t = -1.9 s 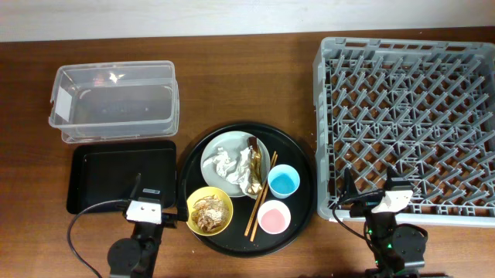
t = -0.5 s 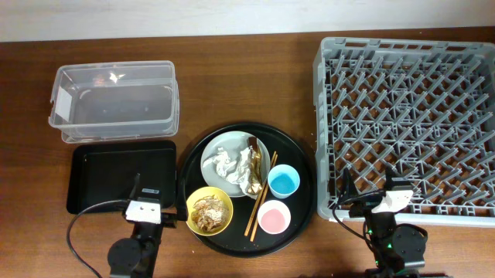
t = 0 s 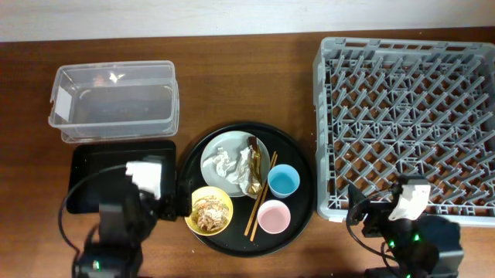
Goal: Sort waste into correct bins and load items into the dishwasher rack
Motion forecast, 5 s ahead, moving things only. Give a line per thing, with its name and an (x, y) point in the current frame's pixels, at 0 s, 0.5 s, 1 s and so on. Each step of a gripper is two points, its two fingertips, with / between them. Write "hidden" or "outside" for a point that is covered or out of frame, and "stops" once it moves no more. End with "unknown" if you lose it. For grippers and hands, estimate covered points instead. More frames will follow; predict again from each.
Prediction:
crumpled white napkin: (220, 161) (220, 161) hidden hidden (160, 113) stops
gold foil wrapper: (247, 169) (247, 169) (247, 169) (247, 169) (247, 169) (247, 169) (224, 170) (191, 143) (157, 116) (147, 107) (147, 107)
robot's left gripper: (151, 177)/(191, 181) (163, 144)/(201, 146) (214, 159)/(237, 165) (204, 123)/(204, 123) (139, 93)/(162, 90) (243, 154)/(263, 160) (239, 160)/(239, 160) (147, 72)/(147, 72) (132, 81)/(147, 78) (247, 139)/(264, 144) (276, 175)/(276, 175)
robot's right gripper: (351, 187)/(390, 186) (354, 186)/(396, 190) (356, 189)/(399, 194) stops

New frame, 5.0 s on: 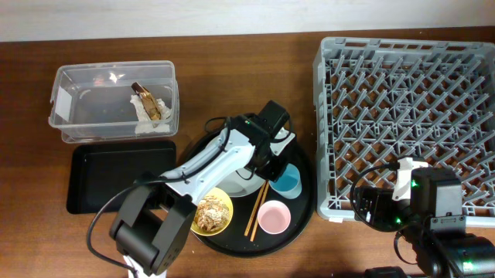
blue cup: (285, 181) (280, 129) (295, 129) (297, 131) (367, 135) (444, 138) (475, 147) (480, 122) stops
robot's left gripper: (276, 175)/(276, 175) (258, 118)/(258, 118) (289, 133)/(289, 133) (289, 133)/(289, 133) (239, 144)/(252, 141) (169, 145)/(187, 142) (160, 137)/(179, 134) (160, 137)/(179, 134) (159, 137)/(179, 133) stops
robot's right gripper: (357, 192)/(399, 196) (345, 164)/(384, 170) (293, 155)/(307, 132) (295, 150)/(303, 132) (313, 162)/(328, 156) (445, 159)/(465, 174) (467, 143)/(487, 159) (463, 145)/(486, 166) (481, 110)/outside (486, 105)/outside (490, 99)/outside

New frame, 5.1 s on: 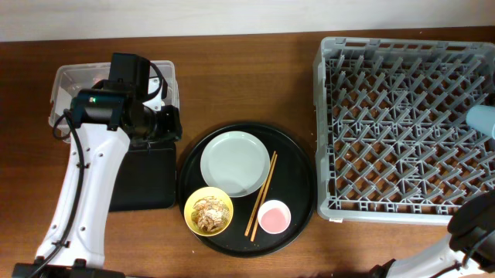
blue cup: (483, 120) (484, 120) (478, 116) (470, 110) (455, 110) (454, 120) (464, 117) (466, 119) (467, 121) (463, 126) (452, 131)
robot's right gripper: (491, 98)/outside (476, 115)/(484, 123) (478, 119)/(479, 120) (465, 106)/(465, 106) (454, 100)/(455, 100) (447, 121)/(449, 123) (465, 143)/(468, 148) (486, 107)/(493, 117) (480, 97)/(488, 103) (472, 118)/(480, 124) (462, 127)/(470, 132)

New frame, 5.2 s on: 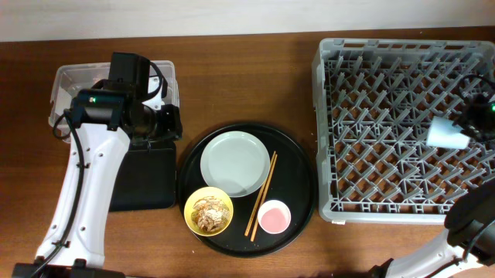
blue cup: (448, 134) (428, 134) (428, 134) hidden hidden hidden hidden hidden hidden hidden hidden
pink cup: (274, 217) (274, 217) (274, 217) (274, 217) (271, 218) (269, 173) (277, 144) (280, 146) (284, 147) (369, 143) (425, 147)
robot's left gripper: (158, 132)/(181, 129) (156, 133)/(183, 129) (160, 139)/(189, 135) (231, 181)/(262, 194) (257, 211)/(260, 212) (249, 174)/(249, 174) (268, 140)/(268, 140) (272, 144)/(272, 144) (264, 145)/(272, 145) (183, 157)/(208, 154) (169, 153)/(198, 149)
robot's right gripper: (453, 124)/(460, 130) (429, 118)/(438, 124) (350, 141)/(364, 141) (347, 180)/(364, 181) (338, 183)/(379, 184) (335, 158)/(375, 163) (290, 163)/(304, 150) (288, 160)/(292, 147) (289, 159)/(292, 149) (366, 140)/(386, 144) (444, 163)/(464, 177)

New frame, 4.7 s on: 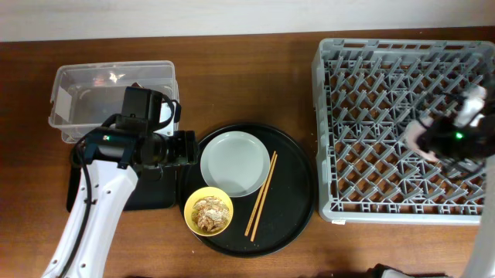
pink cup: (423, 140) (427, 152) (431, 165) (434, 175) hidden (434, 175) stops
yellow bowl: (209, 211) (209, 211) (209, 211) (209, 211) (209, 211) (209, 211) (209, 211) (211, 212) (204, 190) (167, 163) (149, 158)
food scraps: (209, 213) (209, 213) (209, 213) (209, 213) (209, 213) (209, 213) (209, 213) (211, 214) hidden (154, 161) (138, 173)
robot's left gripper: (170, 153)/(198, 150) (169, 153)/(198, 149) (167, 153)/(199, 150) (159, 161)/(192, 157) (202, 185)/(233, 185) (225, 213)/(248, 217) (223, 214)/(235, 217) (233, 215)/(240, 217) (230, 209)/(230, 209) (176, 154)/(176, 154) (147, 145)/(147, 145)
robot's right gripper: (422, 144)/(444, 156) (436, 164)/(456, 178) (418, 150)/(445, 170) (317, 150)/(355, 149) (329, 156)/(372, 160) (343, 154)/(385, 161) stops

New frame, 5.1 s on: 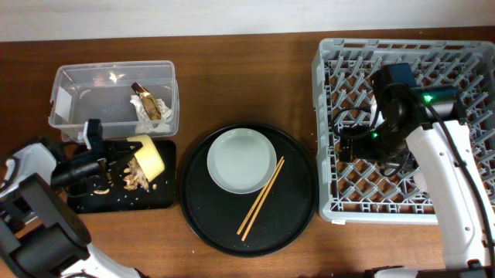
yellow bowl: (146, 158) (135, 150) (140, 150) (196, 134) (239, 152) (249, 161) (250, 162) (312, 97) (450, 33) (472, 74) hidden
robot's left gripper: (143, 145)/(143, 145) (128, 142)/(128, 142) (128, 142)/(128, 142) (202, 134)/(202, 134) (260, 160)/(261, 160) (192, 138)/(218, 141) (138, 146)/(172, 139) (138, 146)/(172, 139) (138, 140)/(172, 133) stops
robot's right gripper: (344, 158)/(387, 165) (344, 159)/(387, 165) (344, 160)/(387, 166) (344, 160)/(387, 166) (344, 160)/(387, 166) (324, 132)/(363, 136) (268, 163)/(276, 163) (318, 114)/(318, 114) outside (475, 82)/(477, 82) (426, 83)/(452, 86)

